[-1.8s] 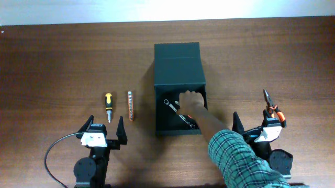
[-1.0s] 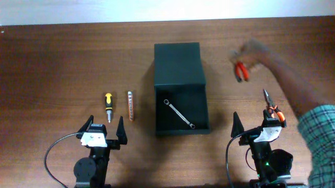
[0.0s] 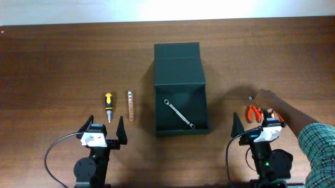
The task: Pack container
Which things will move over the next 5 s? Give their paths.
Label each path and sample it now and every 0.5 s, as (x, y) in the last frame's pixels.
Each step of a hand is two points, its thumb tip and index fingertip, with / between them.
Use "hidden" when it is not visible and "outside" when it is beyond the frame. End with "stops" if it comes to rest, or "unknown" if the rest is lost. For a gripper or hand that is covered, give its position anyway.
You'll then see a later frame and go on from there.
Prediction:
silver ring wrench: (180, 114) (180, 114) (180, 114) (178, 114) (199, 103) (220, 92) (236, 85) (234, 96) (232, 106) stops
human hand: (248, 104)/(253, 102) (237, 78)/(242, 75) (171, 111)/(171, 101) (174, 113)/(175, 106) (196, 101)/(198, 94) (218, 89)/(220, 81) (234, 81)/(237, 74) (231, 91)/(234, 85) (228, 101)/(231, 96) (228, 102)/(232, 97) (256, 54)/(261, 50)

